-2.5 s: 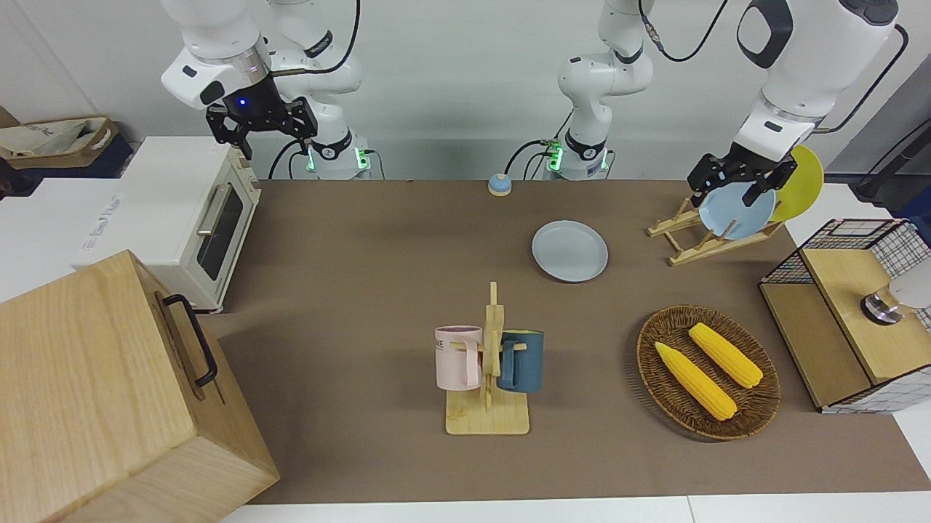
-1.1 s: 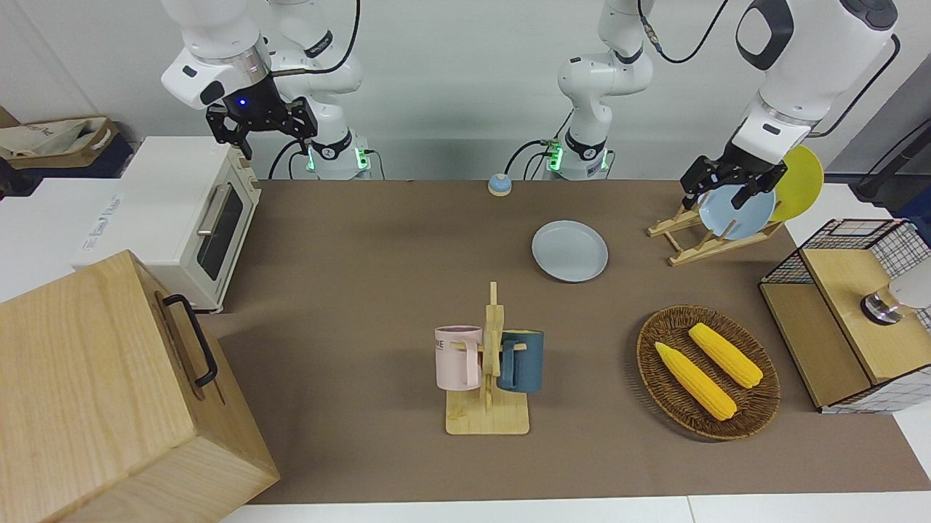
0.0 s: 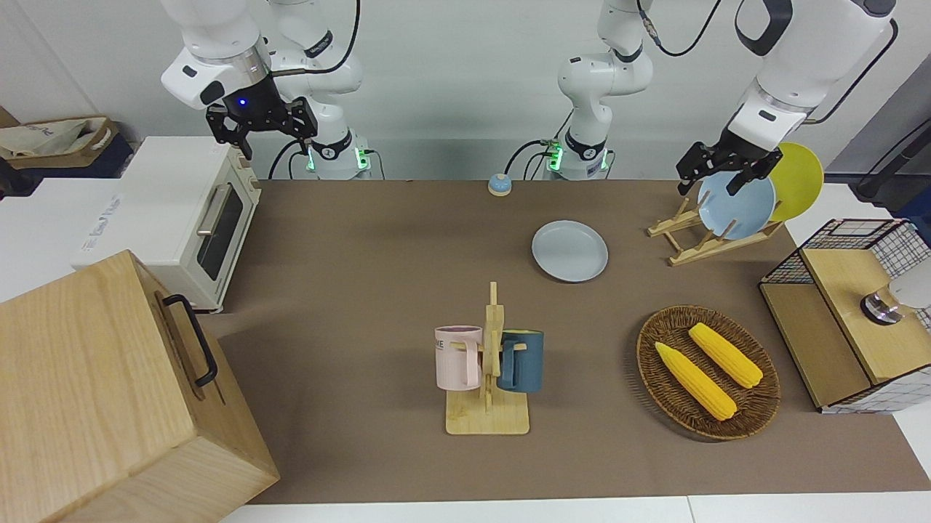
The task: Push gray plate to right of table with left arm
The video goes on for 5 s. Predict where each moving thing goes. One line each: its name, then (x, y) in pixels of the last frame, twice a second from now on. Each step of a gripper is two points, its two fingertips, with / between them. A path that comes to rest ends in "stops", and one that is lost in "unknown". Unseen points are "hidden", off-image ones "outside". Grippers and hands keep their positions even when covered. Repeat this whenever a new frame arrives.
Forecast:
gray plate: (570, 251) (570, 251) (570, 251) (570, 251) (570, 251) (570, 251) (570, 251) (570, 251) (564, 251) (554, 252) (544, 254)
right gripper: (681, 196)/(732, 196) (660, 189)/(707, 189) (637, 191)/(681, 191) (613, 208)/(654, 208) (595, 223)/(633, 224) (587, 235)/(623, 236) (580, 247)/(615, 245) (585, 250)/(607, 249) (594, 250)/(598, 250) (584, 252)/(588, 252) (574, 253)/(577, 253)

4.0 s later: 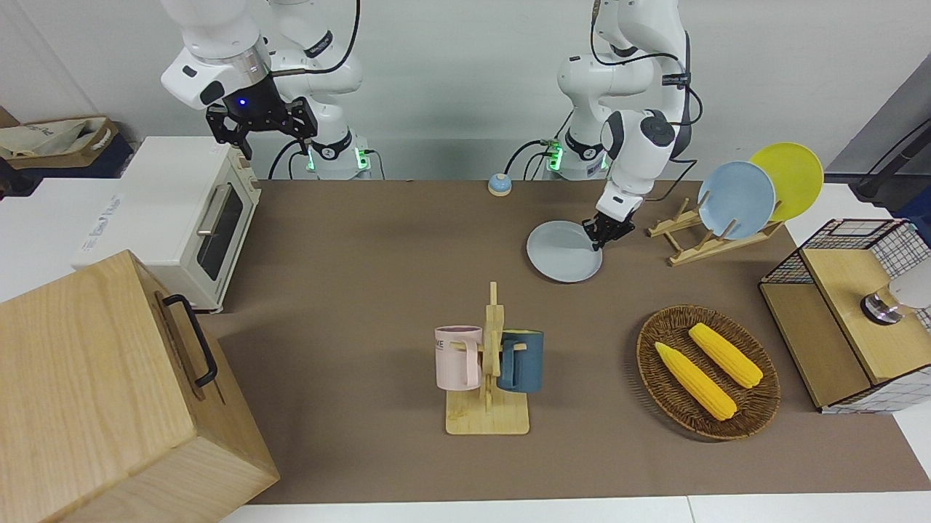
gray plate: (564, 251) (554, 252) (544, 254) (524, 254) (483, 251) (446, 249) (418, 249) (398, 251) (390, 252) stops
right gripper: (594, 250)/(598, 250) (584, 252)/(588, 252) (574, 253)/(577, 253) (554, 252)/(557, 252) (513, 248)/(516, 248) (477, 245)/(481, 245) (449, 244)/(453, 244) (430, 245)/(434, 245) (422, 248)/(430, 248) (413, 247)/(441, 243) (431, 248)/(468, 242)

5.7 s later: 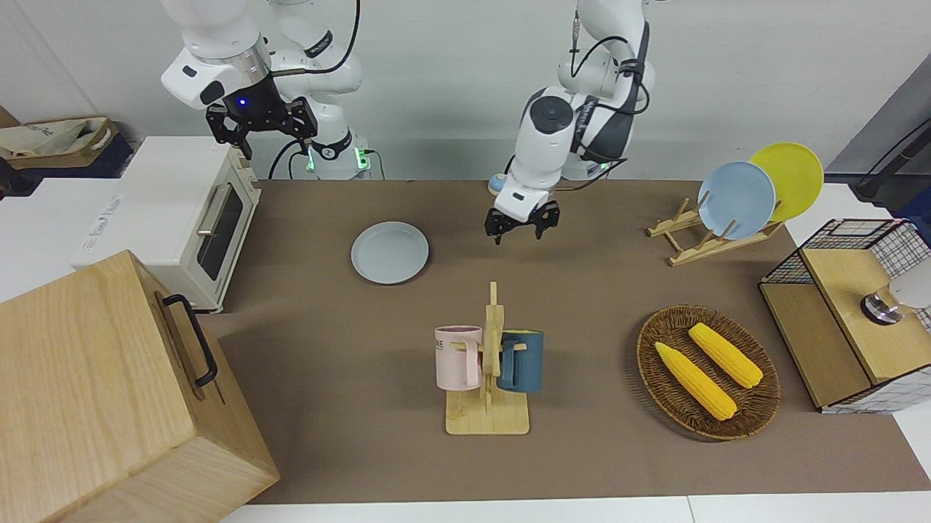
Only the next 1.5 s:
right gripper: (498, 245)/(538, 240) (563, 232)/(606, 227) (620, 217)/(666, 215) (676, 203)/(726, 202)

